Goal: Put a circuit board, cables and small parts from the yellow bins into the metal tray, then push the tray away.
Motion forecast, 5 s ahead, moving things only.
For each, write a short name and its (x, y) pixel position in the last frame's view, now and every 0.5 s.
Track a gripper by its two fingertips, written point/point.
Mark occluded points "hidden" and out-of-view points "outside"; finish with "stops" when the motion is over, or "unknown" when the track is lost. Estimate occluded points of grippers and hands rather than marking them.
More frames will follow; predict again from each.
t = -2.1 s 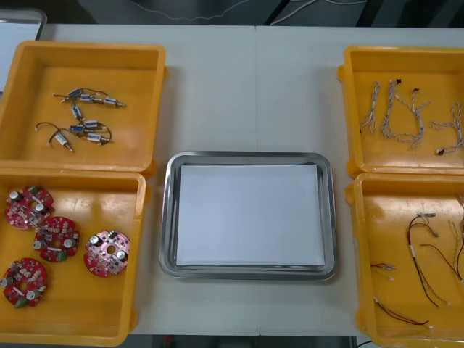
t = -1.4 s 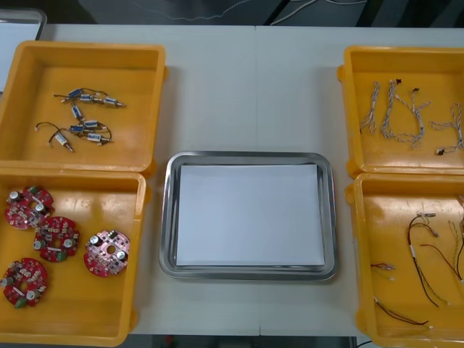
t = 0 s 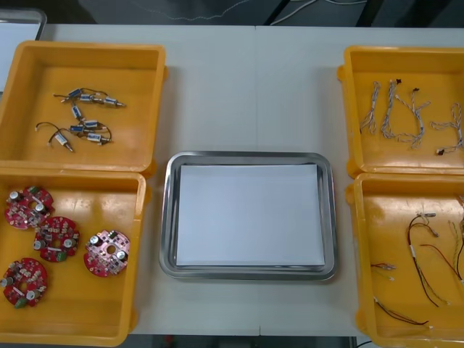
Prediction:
left gripper: outside outside outside outside outside (15, 202)/(13, 213) (33, 214)/(31, 226) (51, 227)/(49, 239) (55, 233)/(56, 247) (60, 240)/(63, 256) (61, 242)/(65, 261)

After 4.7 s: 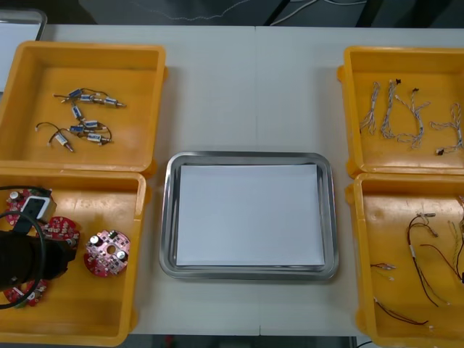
round red circuit board: (57, 239) (57, 239) (57, 239) (58, 238) (60, 237) (52, 240) (46, 229) (60, 215) (86, 204) (118, 201) (149, 205)
red, black and yellow cable: (456, 270) (456, 270) (456, 270) (456, 269) (457, 268) (457, 265) (459, 247) (462, 215) (461, 179) (447, 173) (424, 182)
left gripper: (62, 242)/(65, 260) (61, 242)/(65, 261) (60, 243)/(64, 263) (60, 244)/(64, 262) (61, 245)/(63, 258) (52, 246)/(55, 259) (46, 236)/(48, 249) (61, 222)/(63, 236) (87, 212)/(89, 226) (119, 209)/(121, 224) (151, 213)/(153, 228)
right gripper: outside outside outside (451, 291)/(463, 278) (455, 287)/(463, 277) (455, 284)/(460, 276) outside outside outside outside (434, 194)/(439, 187)

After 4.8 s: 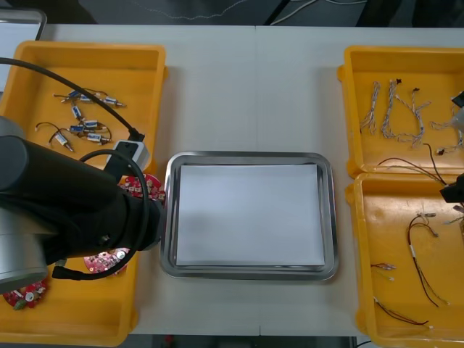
round red circuit board: (139, 202) (164, 211) (189, 220) (198, 229) (201, 237) stops
red, black and yellow cable: (432, 181) (412, 184) (391, 187) (388, 188) (388, 189) (388, 189) (387, 189) (385, 189) (382, 190) (352, 195) (316, 209)
left gripper: (141, 210)/(143, 225) (166, 218)/(168, 233) (191, 226)/(193, 241) (199, 235)/(201, 249) (203, 241)/(205, 255) (204, 239)/(207, 255) (204, 235)/(208, 258) (201, 225)/(205, 248) (198, 216)/(202, 239) (176, 189)/(181, 212) (140, 154)/(145, 176)
right gripper: (442, 193)/(447, 186) (420, 195)/(426, 188) (399, 196)/(404, 189) (395, 197)/(400, 190) (395, 198)/(400, 191) (395, 198)/(400, 191) (395, 198)/(400, 191) (391, 199)/(397, 191) (388, 199)/(394, 192) (361, 203)/(366, 196) (327, 216)/(332, 209)

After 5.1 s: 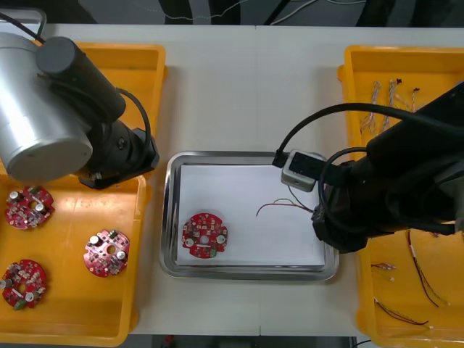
red, black and yellow cable: (309, 212) (292, 220) (285, 218) (280, 220) (274, 225) stops
left gripper: (133, 146)/(138, 168) (102, 122)/(105, 143) (81, 117)/(77, 138) (64, 111)/(54, 130) (56, 108)/(39, 122) (53, 107)/(33, 119) (51, 107)/(31, 117) (62, 123)/(43, 131) (69, 135)/(52, 139) (70, 138)/(58, 140) (63, 134)/(54, 136)
right gripper: (320, 220)/(325, 212) (302, 228)/(306, 221) (291, 227)/(296, 220) (284, 231)/(289, 224) (281, 240)/(286, 233) (279, 244)/(285, 234) (279, 246)/(288, 229) (304, 220)/(314, 203) (334, 178)/(345, 160) (371, 131)/(384, 110) (415, 100)/(431, 79)

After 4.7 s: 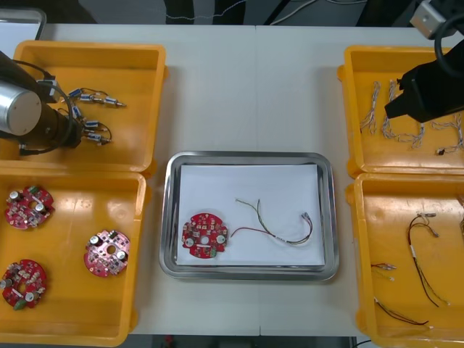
small blue and silver solenoid: (64, 133) (55, 130) (49, 123) (57, 123) hidden hidden hidden hidden hidden hidden hidden
left gripper: (69, 138)/(59, 139) (60, 132)/(50, 134) (54, 125)/(45, 126) (62, 125)/(52, 126) (101, 136)/(91, 138) (147, 150)/(137, 151) (193, 164)/(183, 165) (198, 177)/(189, 178) (203, 180)/(190, 181) (204, 175)/(186, 177) (199, 166)/(180, 168)
right gripper: (387, 113)/(401, 91) (434, 92)/(451, 71) (451, 99)/(463, 84) (447, 87)/(462, 69) (440, 88)/(455, 69) (433, 93)/(446, 75) (426, 98)/(436, 82) (420, 111)/(432, 95) (417, 113)/(430, 98) (414, 116)/(426, 102) (415, 116)/(425, 105)

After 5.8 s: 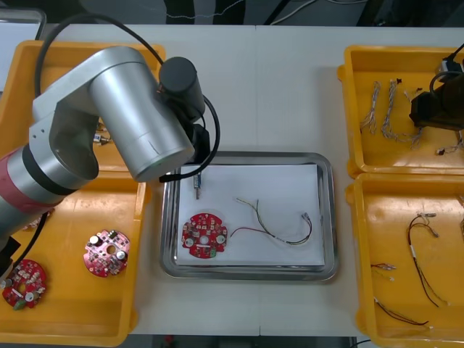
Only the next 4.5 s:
twisted white cable: (416, 118) (420, 107) (438, 84) (435, 96) (396, 119) (341, 149) (301, 173) (288, 186) (286, 188) (284, 190)
left gripper: (192, 150)/(172, 153) (149, 117)/(128, 125) (120, 111)/(100, 120) (109, 105)/(89, 114) (96, 103)/(77, 113) (88, 106)/(69, 116) (88, 111)/(69, 121) (92, 117)/(74, 128) (95, 121)/(78, 131) (98, 124)/(80, 134)
right gripper: (415, 116)/(423, 110) (423, 103)/(428, 97) (442, 78)/(447, 72) (440, 89)/(445, 83) (399, 113)/(405, 106) (345, 144)/(350, 137) (308, 171)/(313, 165) (296, 184)/(300, 178) (294, 187)/(299, 179) (293, 189)/(297, 181)

